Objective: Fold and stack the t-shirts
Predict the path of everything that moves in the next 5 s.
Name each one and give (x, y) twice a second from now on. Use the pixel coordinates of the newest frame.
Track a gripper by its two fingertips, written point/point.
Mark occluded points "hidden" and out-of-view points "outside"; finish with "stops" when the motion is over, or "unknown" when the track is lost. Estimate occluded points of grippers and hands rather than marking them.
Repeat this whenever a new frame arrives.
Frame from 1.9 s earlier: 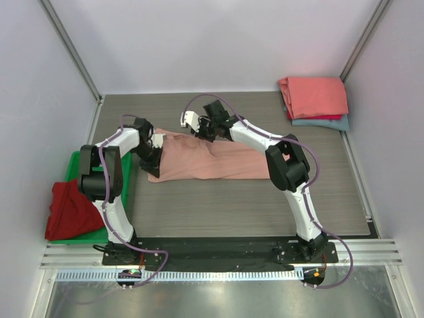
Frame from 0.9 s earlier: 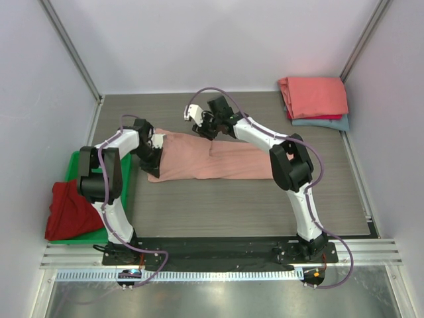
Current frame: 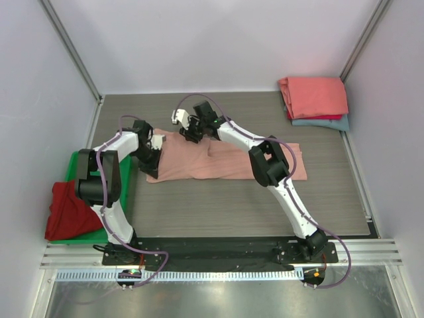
salmon pink t-shirt: (221, 159) (221, 159) (221, 159) (222, 157) (226, 153) (228, 149) stops
robot's left gripper: (156, 177)/(157, 177) (154, 164)/(156, 164) (162, 158)/(163, 158) (164, 166)/(165, 166) (170, 141)/(171, 141) (176, 113)/(178, 114) (191, 119)/(194, 119) (220, 154)/(222, 155) (213, 171)/(216, 171) (206, 166)/(209, 167) (205, 157)/(207, 158)
robot's right gripper: (186, 140)/(188, 133) (204, 117)/(208, 110) (269, 132)/(272, 126) (283, 149)/(286, 143) (290, 158)/(293, 153) (274, 179)/(276, 172) (264, 155)/(267, 149) (244, 127)/(247, 122) (226, 132)/(228, 127) (223, 128)/(225, 124) (215, 130)/(217, 124)

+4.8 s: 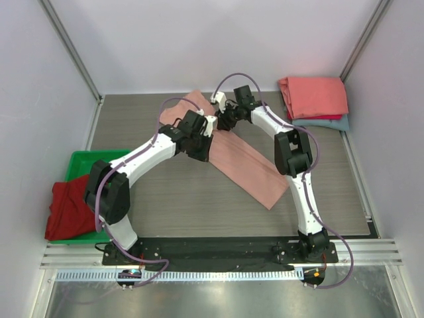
robot's left gripper: (205, 159)/(208, 160) (215, 161)/(218, 162) (250, 178)/(252, 180) (249, 189)/(251, 191) (223, 199)/(225, 202) (213, 204)/(214, 207) (176, 162)/(185, 161) (196, 195)/(205, 192) (210, 207)/(220, 204) (218, 212)/(226, 210) (222, 212)/(223, 212)
robot's right gripper: (217, 129)/(219, 124) (221, 123)/(224, 118) (228, 122)/(231, 117) (233, 122)/(236, 117) (240, 128)/(244, 124) (238, 131)/(242, 126) (266, 104)/(276, 101) (261, 186)/(269, 190) (261, 201)/(270, 207) (258, 207)/(266, 212) (259, 210)/(263, 213)

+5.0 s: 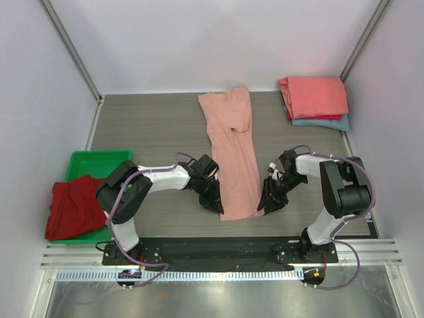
salmon pink t-shirt: (234, 152) (233, 149) (232, 140) (231, 129) stops
robot's left gripper: (222, 213)/(223, 212) (214, 203)/(214, 203) (220, 179)/(220, 179) (216, 151)/(216, 151) (217, 149)/(217, 149) (212, 138)/(215, 138) (197, 144)/(210, 142) (209, 172)/(219, 168) (213, 173)/(222, 169) (216, 170)/(222, 166) (216, 166)/(216, 166)
robot's right gripper: (258, 210)/(263, 213) (258, 208)/(258, 208) (256, 185)/(256, 185) (253, 147)/(253, 147) (250, 141)/(250, 141) (245, 130)/(249, 132) (271, 130)/(277, 134) (263, 154)/(269, 160) (260, 156)/(265, 162) (257, 157)/(261, 163) (253, 161)/(253, 161)

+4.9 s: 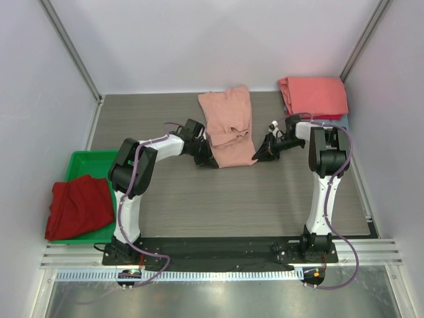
salmon pink t-shirt: (230, 127) (236, 134) (235, 142) (236, 138) (236, 140) (237, 128) (234, 126) stops
robot's left gripper: (217, 166)/(217, 166) (212, 158)/(212, 158) (209, 169)/(209, 169) (213, 138)/(213, 138) (214, 141)/(214, 141) (220, 110)/(220, 110) (202, 109)/(217, 108) (212, 122)/(212, 121) (215, 131)/(219, 130) (206, 145)/(212, 143) (209, 144)/(216, 143)
robot's right gripper: (253, 160)/(253, 160) (254, 171)/(254, 171) (256, 168)/(256, 169) (258, 147)/(258, 148) (258, 140)/(258, 141) (259, 105)/(260, 106) (257, 102)/(262, 105) (260, 109)/(265, 112) (254, 118)/(258, 121) (259, 129)/(263, 131) (259, 139)/(263, 140)

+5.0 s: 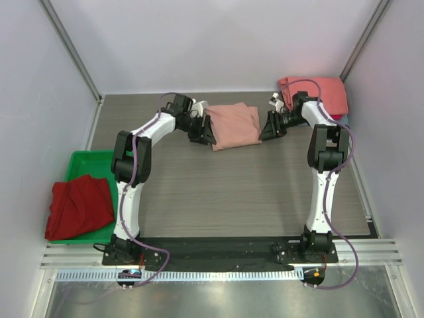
salmon pink t-shirt: (234, 126) (234, 126) (234, 126) (234, 126) (234, 126) (235, 132) (236, 140) (236, 146) stops
robot's left gripper: (209, 144)/(216, 143) (215, 146)/(219, 146) (217, 146)/(217, 146) (217, 147)/(217, 147) (217, 147)/(217, 147) (213, 148)/(213, 148) (203, 159)/(210, 158) (199, 118)/(207, 119) (200, 122)/(207, 123) (213, 119)/(221, 120) (215, 120)/(221, 122)
robot's right gripper: (259, 139)/(263, 140) (255, 141)/(259, 141) (253, 145)/(256, 145) (255, 139)/(258, 138) (254, 138)/(258, 137) (256, 148)/(256, 148) (255, 164)/(257, 163) (263, 130)/(266, 128) (259, 124)/(264, 123) (251, 125)/(256, 123) (247, 126)/(252, 124)

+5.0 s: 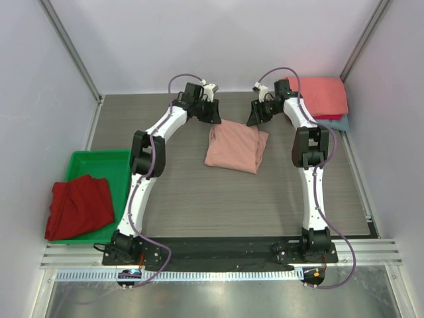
salmon pink t-shirt: (236, 146) (236, 146) (236, 146) (236, 146) (241, 143) (243, 143) (245, 143) (247, 143) (249, 145) (250, 150) (250, 150)
robot's left gripper: (215, 121)/(221, 122) (217, 121)/(221, 122) (217, 121)/(222, 122) (220, 121)/(221, 121) (220, 117)/(225, 119) (222, 120)/(224, 120) (223, 137)/(223, 137) (219, 151)/(219, 151) (220, 149)/(220, 149) (221, 149)/(221, 149) (230, 144)/(230, 144)
robot's right gripper: (247, 126)/(252, 124) (248, 126)/(252, 124) (251, 126)/(256, 124) (256, 127)/(256, 127) (264, 118)/(264, 118) (269, 122)/(269, 122) (272, 123)/(272, 123) (275, 124)/(275, 124) (281, 127)/(281, 127) (285, 144)/(286, 144) (282, 121)/(285, 120)

